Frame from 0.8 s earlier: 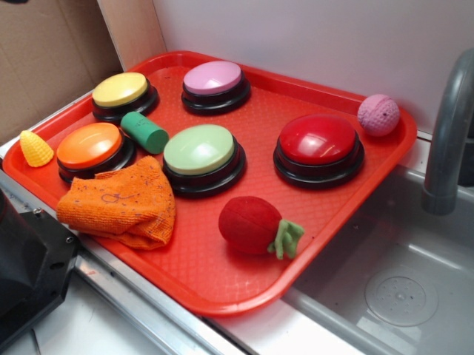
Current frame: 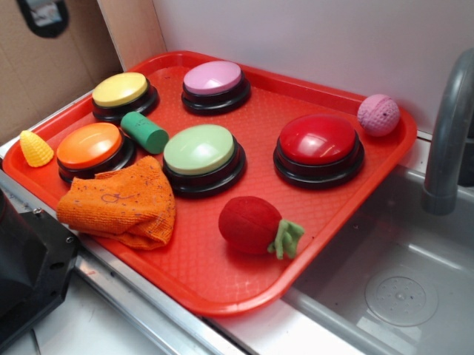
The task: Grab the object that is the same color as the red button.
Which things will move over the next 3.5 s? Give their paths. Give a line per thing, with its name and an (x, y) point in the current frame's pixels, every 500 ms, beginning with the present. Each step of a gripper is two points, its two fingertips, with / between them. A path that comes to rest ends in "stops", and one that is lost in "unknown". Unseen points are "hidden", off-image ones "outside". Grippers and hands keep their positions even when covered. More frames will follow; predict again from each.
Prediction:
red plush radish with green leaves: (259, 227) (259, 227) (259, 227) (260, 228) (262, 231) (259, 228) (205, 127) (129, 44)
robot's right gripper: (45, 0)/(61, 28) (167, 32)/(149, 73) (250, 114)/(220, 162) (275, 183)/(242, 235) (278, 213)/(245, 263) (277, 224)/(256, 261) (228, 147)/(222, 174) (136, 52)/(139, 70)

